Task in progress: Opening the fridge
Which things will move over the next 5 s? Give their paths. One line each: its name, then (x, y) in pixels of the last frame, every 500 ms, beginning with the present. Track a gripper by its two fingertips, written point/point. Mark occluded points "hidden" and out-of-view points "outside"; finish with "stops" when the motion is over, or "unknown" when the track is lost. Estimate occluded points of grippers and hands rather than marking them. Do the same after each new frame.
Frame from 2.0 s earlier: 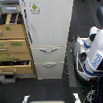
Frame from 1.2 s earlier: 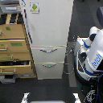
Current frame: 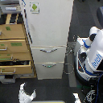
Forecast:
robot's right gripper: (28, 85)/(35, 90) (24, 76)/(32, 79) (20, 64)/(28, 65) (14, 51)/(23, 52) (16, 45)/(25, 46) (19, 40)/(28, 41) (22, 37)/(30, 38) (25, 33)/(32, 34) (26, 31)/(33, 32) (26, 30)/(34, 31) (26, 28)/(32, 29)

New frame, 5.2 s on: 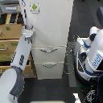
white fridge door: (48, 22) (48, 22) (48, 22) (48, 22) (47, 24) (47, 29) (50, 34) (56, 37) (63, 40) (69, 41) (74, 41)
robot's right gripper: (26, 28)/(31, 28) (27, 31)/(31, 31) (28, 32)/(30, 33) (28, 33)/(30, 33) (29, 39)/(31, 40) (32, 48)/(34, 49) (40, 61)/(41, 61) (38, 75)/(39, 78) (33, 65)/(35, 70) (35, 58)/(39, 65) (48, 55)/(54, 63)

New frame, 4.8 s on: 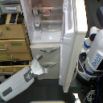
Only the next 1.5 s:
white fridge door: (72, 41) (76, 40) (80, 40) (82, 40)
robot's right gripper: (42, 56)/(48, 64) (57, 56)/(65, 64) (73, 57)/(82, 68) (62, 59)/(70, 68)

